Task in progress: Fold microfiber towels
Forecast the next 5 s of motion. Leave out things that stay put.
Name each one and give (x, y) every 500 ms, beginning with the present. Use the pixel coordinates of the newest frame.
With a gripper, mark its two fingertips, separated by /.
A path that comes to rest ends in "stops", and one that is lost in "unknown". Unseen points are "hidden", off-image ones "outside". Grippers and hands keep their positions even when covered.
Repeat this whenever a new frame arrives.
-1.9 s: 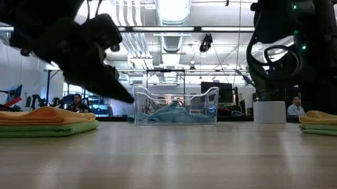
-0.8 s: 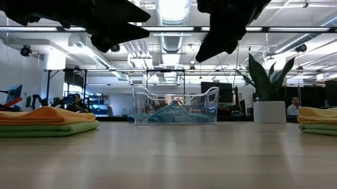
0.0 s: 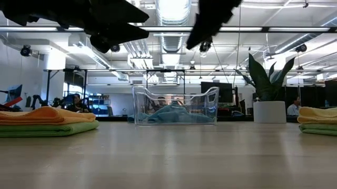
robot's left gripper: (147, 34)/(148, 20) (142, 40)/(140, 28) (121, 20)/(113, 5) (115, 12)/outside (115, 12)/outside (115, 13)/outside (112, 19)/(103, 3) (112, 20)/(103, 4) (109, 20)/(100, 4) (100, 24)/(90, 8) (100, 26)/(89, 10)
robot's right gripper: (189, 46)/(189, 50) (152, 39)/(151, 41) (132, 33)/(136, 37) (120, 29)/(127, 34) (120, 31)/(127, 36) (128, 36)/(133, 39) (129, 34)/(134, 41) (133, 41)/(138, 47) (130, 44)/(136, 50) (129, 62)/(135, 63) (165, 103)/(165, 100)

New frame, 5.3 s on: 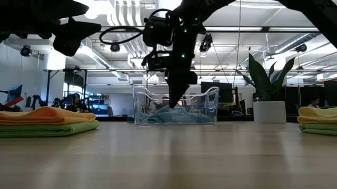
clear plastic bin: (176, 107) (142, 93) (110, 94) (105, 103) (102, 106) (98, 106) (87, 106) stops
blue microfiber towel: (172, 115) (172, 115) (172, 115) (172, 115) (172, 115) (172, 115) (172, 115) (172, 115) (174, 116) (211, 113) (234, 120)
robot's left gripper: (100, 26)/(89, 10) (100, 25)/(90, 9) (100, 23)/(90, 7) (100, 23)/(90, 7) (100, 23)/(90, 8) (100, 24)/(90, 8) (100, 27)/(90, 13) (100, 28)/(90, 13) (101, 28)/(92, 14) (101, 29)/(91, 15) (104, 32)/(95, 18)
robot's right gripper: (172, 108)/(171, 107) (131, 78)/(131, 78) (91, 82)/(91, 82) (89, 93)/(90, 93) (135, 73)/(138, 73) (148, 94)/(150, 91) (159, 92)/(161, 90) (176, 119)/(178, 117) (174, 118)/(174, 118) (217, 88)/(217, 88) (217, 63)/(217, 63)

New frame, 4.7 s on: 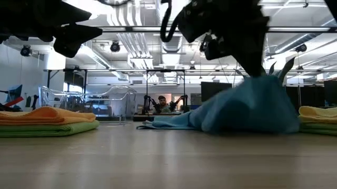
blue microfiber towel: (234, 110) (234, 126) (234, 136) (234, 136) (234, 136) (234, 136) (234, 136) (229, 134) (218, 129) (211, 127) (211, 129)
robot's left gripper: (101, 30)/(92, 16) (116, 23)/(107, 8) (143, 58)/(137, 52) (140, 105)/(132, 109) (157, 112)/(151, 120) (153, 121)/(145, 127) (155, 124)/(152, 127) (126, 92)/(126, 92) (117, 70)/(117, 70) stops
robot's right gripper: (254, 76)/(254, 76) (200, 69)/(200, 69) (299, 82)/(276, 84) (300, 31)/(283, 37) (303, 56)/(285, 56) (305, 66)/(286, 64) (302, 67)/(283, 64) (331, 78)/(312, 77) outside outside outside

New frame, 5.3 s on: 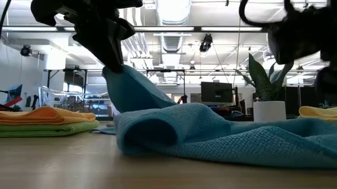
blue microfiber towel: (212, 129) (185, 94) (158, 59) (162, 40) (168, 75) (150, 106) (139, 115) (136, 120) (126, 116) (125, 129) (107, 134)
robot's left gripper: (119, 72)/(119, 72) (114, 30)/(114, 30) outside outside outside (89, 55)/(89, 55) (81, 59)/(81, 59) (80, 94)/(80, 94) (67, 61)/(67, 61) (37, 113)/(34, 112) (15, 60)/outside
robot's right gripper: outside outside outside outside outside (230, 76)/(230, 76) (243, 88)/(243, 88) (256, 109)/(256, 109) (262, 102)/(262, 102) (266, 110)/(266, 110) (259, 89)/(253, 88)

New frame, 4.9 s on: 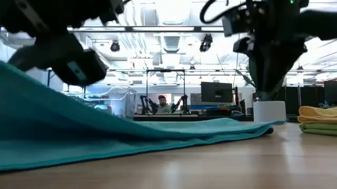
blue microfiber towel: (105, 132) (116, 139) stops
robot's left gripper: (10, 79)/outside (63, 59)/(38, 36) outside outside outside (2, 145)/outside outside outside stops
robot's right gripper: (266, 93)/(261, 92) (214, 88)/(209, 90) (210, 121)/(201, 117) (174, 134)/(169, 128) (178, 136)/(172, 131) (173, 141)/(168, 136) (167, 136)/(164, 132) (145, 148)/(141, 142) (143, 145)/(142, 143) (140, 144)/(137, 139) (130, 129)/(129, 127)

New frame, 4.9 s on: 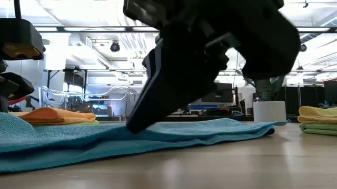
blue microfiber towel: (116, 140) (116, 140) (115, 141) (115, 138) (113, 144) stops
robot's left gripper: outside outside outside outside outside (13, 140)/outside (13, 150)/outside (12, 148)/outside (13, 150)/outside (12, 147)/outside outside
robot's right gripper: (130, 129)/(129, 127) (132, 137)/(131, 134) (126, 138)/(125, 135) (133, 121)/(133, 121) (161, 133)/(161, 133) (162, 132)/(162, 132) (138, 74)/(133, 77) outside outside outside (151, 64)/(148, 64)

